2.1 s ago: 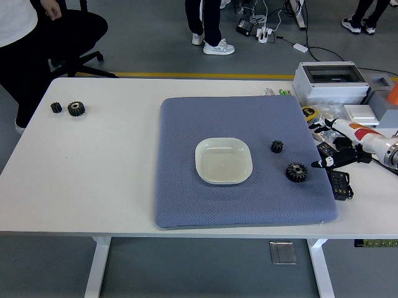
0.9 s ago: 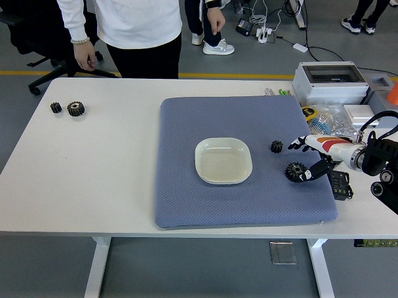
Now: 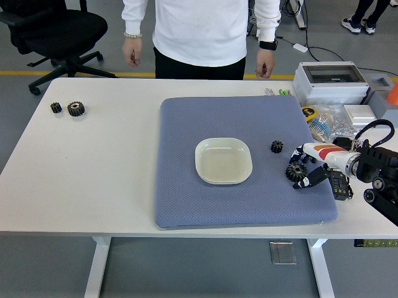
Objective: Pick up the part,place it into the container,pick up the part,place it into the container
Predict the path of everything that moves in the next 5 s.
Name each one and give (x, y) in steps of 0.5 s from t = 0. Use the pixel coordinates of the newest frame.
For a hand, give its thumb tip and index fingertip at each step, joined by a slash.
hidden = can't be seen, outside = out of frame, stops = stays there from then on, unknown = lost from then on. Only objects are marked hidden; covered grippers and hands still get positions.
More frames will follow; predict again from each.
large black gear: (297, 172) (297, 171) (296, 163) (264, 157) (236, 156) (229, 161) (223, 172) stops
five-fingered robot hand: (294, 186)/(290, 162) (293, 183)/(292, 163) (292, 174)/(290, 154) (261, 170)/(258, 147) (234, 169)/(229, 147) (229, 168)/(223, 142) (234, 159)/(226, 117) (264, 147)/(262, 113) (265, 153)/(266, 128) (273, 153)/(274, 133) (280, 153)/(280, 135)
human hand on the left: (137, 61)/(136, 67) (154, 69)/(152, 74) (159, 73)/(157, 78) (158, 73)/(156, 78) (158, 73)/(156, 78) (158, 73)/(156, 78) (157, 71)/(156, 76) (149, 59)/(147, 63) (116, 37)/(113, 41) outside outside
human hand on the right: (258, 73)/(261, 78) (257, 75)/(261, 78) (259, 76)/(262, 79) (257, 75)/(260, 77) (256, 75)/(259, 78) (256, 75)/(259, 78) (255, 75)/(258, 77) (241, 72)/(245, 76) (188, 64)/(192, 68) outside outside

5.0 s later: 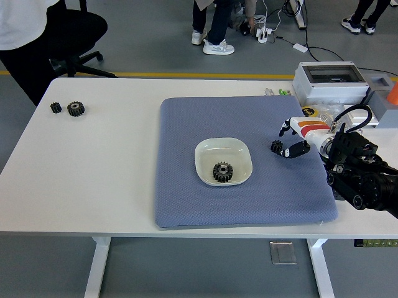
small black gear: (277, 147) (277, 147) (277, 147) (277, 147) (277, 148) (276, 149) (276, 147) (277, 144) (262, 132) (225, 130) (213, 139)
five-fingered robot hand: (280, 153)/(280, 135) (274, 155)/(274, 138) (276, 156)/(277, 140) (277, 153)/(277, 138) (277, 156)/(278, 142) (277, 156)/(277, 143) (277, 155)/(278, 141) (277, 152)/(279, 138) (264, 141)/(265, 127) (226, 139)/(226, 124) (214, 147)/(215, 133)

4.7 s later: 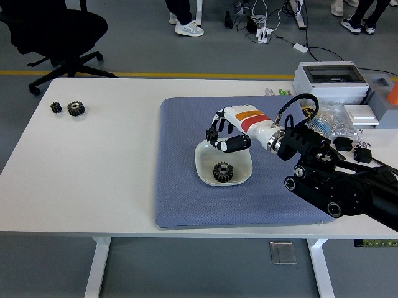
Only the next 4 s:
small black gear: (212, 135) (214, 142) (224, 154) (226, 157) stops
five-fingered robot hand: (212, 143)/(213, 128) (215, 151)/(215, 136) (226, 158)/(219, 126) (233, 139)/(235, 104) (281, 103)/(279, 85) (349, 79)/(327, 78) (369, 94)/(341, 98) (369, 114)/(344, 118) (372, 123)/(347, 128)

